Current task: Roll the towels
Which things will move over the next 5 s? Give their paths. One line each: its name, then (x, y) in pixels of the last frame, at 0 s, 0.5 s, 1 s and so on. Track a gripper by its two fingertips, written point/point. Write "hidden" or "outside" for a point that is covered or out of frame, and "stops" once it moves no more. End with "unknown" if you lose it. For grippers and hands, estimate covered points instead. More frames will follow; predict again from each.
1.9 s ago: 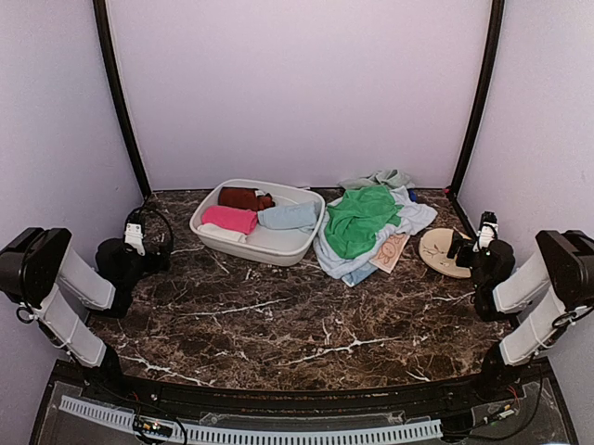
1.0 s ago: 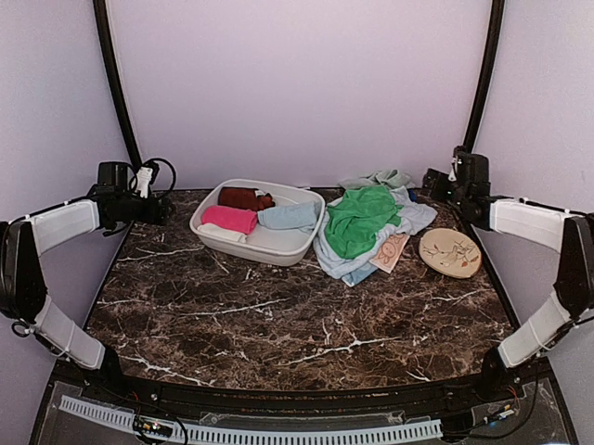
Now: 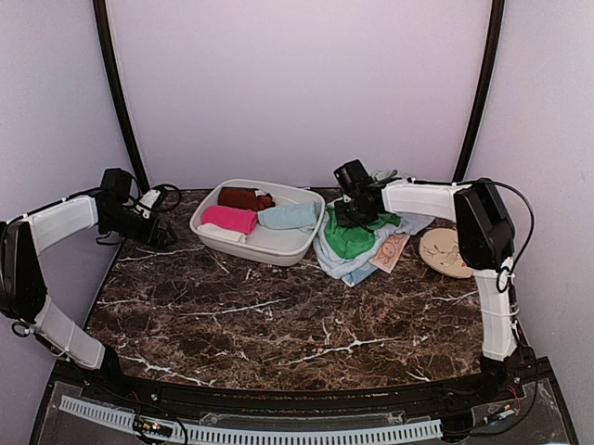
green towel: (358, 222) (360, 208) (359, 176) (288, 182) (248, 264) (240, 273) (236, 279) (236, 279) (236, 279) (234, 276) (231, 263)
robot's left gripper: (155, 233)/(176, 240) (153, 232)/(174, 239) (158, 229)/(177, 236) (160, 217)/(177, 225) (179, 206)/(191, 217) (204, 212)/(205, 211) (203, 218)/(200, 215) (205, 222)/(203, 217) (205, 233)/(205, 225) (205, 222)/(200, 212) (207, 226)/(200, 211)
robot's right gripper: (342, 217)/(354, 215) (352, 183)/(353, 182) (350, 120)/(352, 120) (285, 73)/(286, 73) (258, 198)/(259, 197) (224, 213)/(225, 212) (224, 217)/(225, 216) (225, 219)/(226, 218) (224, 217)/(225, 216) (220, 211)/(221, 211) (222, 194)/(223, 194)

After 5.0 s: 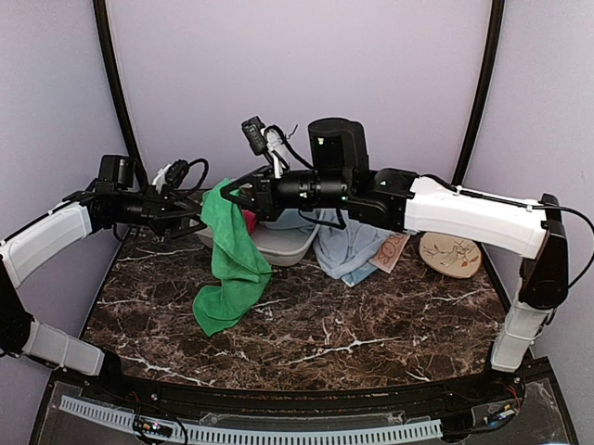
green towel: (231, 262) (231, 266) (232, 270) (232, 273) (233, 276) (225, 270) (223, 260) (219, 249) (197, 236) (187, 207) (165, 194)
robot's left gripper: (206, 225)/(199, 210) (204, 217)/(195, 204) (201, 210)/(197, 203) (205, 214)/(204, 207) (205, 216)/(205, 215) (207, 193)/(207, 193) (206, 197)/(206, 197) (181, 147)/(181, 148) (161, 155)/(161, 155) (159, 108)/(159, 109) (119, 74)/(119, 74)
robot's right gripper: (222, 194)/(223, 193) (221, 191)/(222, 191) (219, 209)/(220, 209) (217, 215)/(218, 214) (217, 217)/(220, 215) (251, 177)/(266, 163) (225, 217)/(228, 205) (241, 268)/(256, 256) (219, 291)/(222, 288) (251, 237)/(252, 237) (228, 274)/(248, 262)

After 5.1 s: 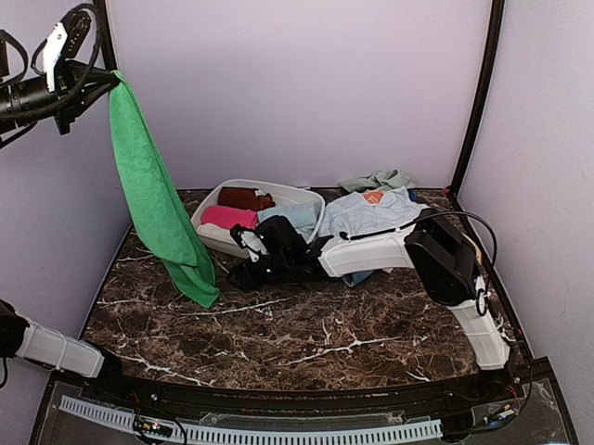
green towel: (158, 198) (160, 214) (155, 214) (160, 217) (187, 217) (231, 230) (249, 285) (265, 332) stops
robot's left gripper: (118, 77)/(119, 77) (125, 91)/(125, 92) (121, 92)/(122, 93) (119, 92)/(120, 92) (118, 109)/(119, 110) (90, 130)/(91, 131) (128, 230)/(129, 231) (155, 277)/(163, 291) (169, 266)/(177, 277) (177, 275)/(182, 283) (178, 281)/(182, 286)
robot's right gripper: (228, 280)/(246, 269) (206, 289)/(225, 275) (192, 292)/(205, 281) (201, 285)/(201, 285) (265, 221)/(266, 221) (356, 184)/(356, 184) (372, 241)/(373, 240) (358, 288)/(359, 288) (349, 284)/(349, 284) (348, 279)/(348, 279) (348, 277)/(348, 277)

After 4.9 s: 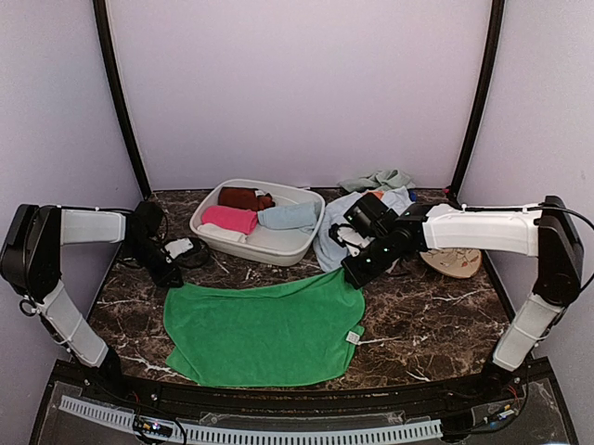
green towel: (265, 330) (265, 329) (262, 320) (262, 288) (251, 280) (252, 309) (256, 312) (252, 312) (249, 316) stops
robot's left gripper: (178, 278)/(182, 285) (179, 286)/(179, 287) (173, 262)/(173, 262) (146, 209)/(146, 210) (95, 204)/(96, 205) (127, 248)/(128, 249) (144, 244)/(144, 245) (148, 249)/(149, 249) (153, 257)/(154, 258) stops
robot's right gripper: (348, 278)/(348, 278) (348, 275)/(349, 275) (350, 276)/(351, 276) (363, 254)/(363, 254) (378, 267)/(379, 266) (376, 288)/(376, 287) (359, 281)/(360, 281) (353, 273)/(357, 270) (335, 297)/(352, 286) (329, 337)/(340, 331) (352, 353)/(355, 352)

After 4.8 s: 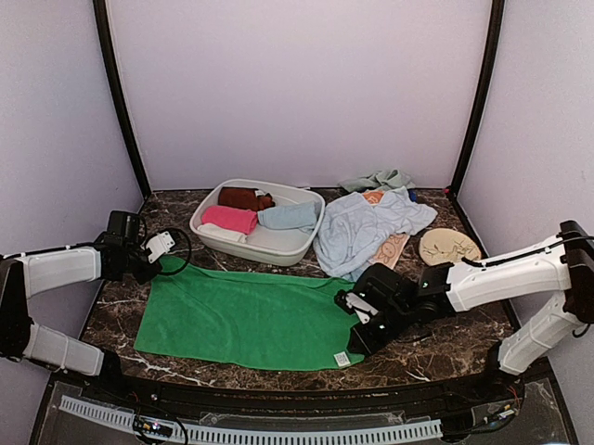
robot's right gripper: (349, 350)/(352, 348) (351, 346)/(367, 338) (341, 276)/(353, 261) (331, 292)/(336, 272) (328, 288)/(331, 278) (331, 277)/(331, 276) (350, 248)/(350, 247) (330, 274)/(337, 257) (335, 281)/(338, 273) (336, 284)/(339, 275) (340, 276)/(340, 275)

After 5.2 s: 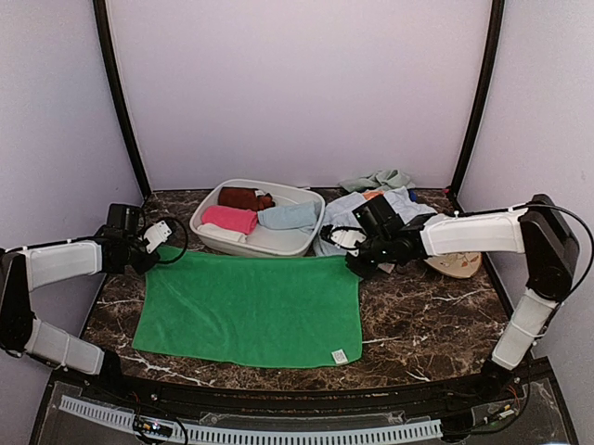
green towel: (249, 307) (264, 304) (265, 302) (265, 303) (265, 303) (265, 303) (265, 303) (265, 303) (263, 299) (262, 291) (263, 297)
robot's left gripper: (149, 249)/(149, 249) (150, 243)/(151, 243) (163, 235)/(168, 241) (183, 247)/(188, 251) (187, 253)/(192, 257) (181, 252)/(187, 258) (183, 254)/(188, 258) (182, 257)/(182, 257) (175, 233)/(175, 234) (170, 228)/(171, 228) (165, 246)/(166, 246)
robot's right gripper: (348, 259)/(348, 259) (362, 247)/(363, 246) (365, 250)/(365, 250) (363, 257)/(363, 256) (365, 256)/(365, 255) (364, 257)/(364, 257) (365, 260)/(365, 259) (365, 259)/(365, 258) (366, 252)/(366, 252) (368, 247)/(369, 247) (367, 268)/(367, 268)

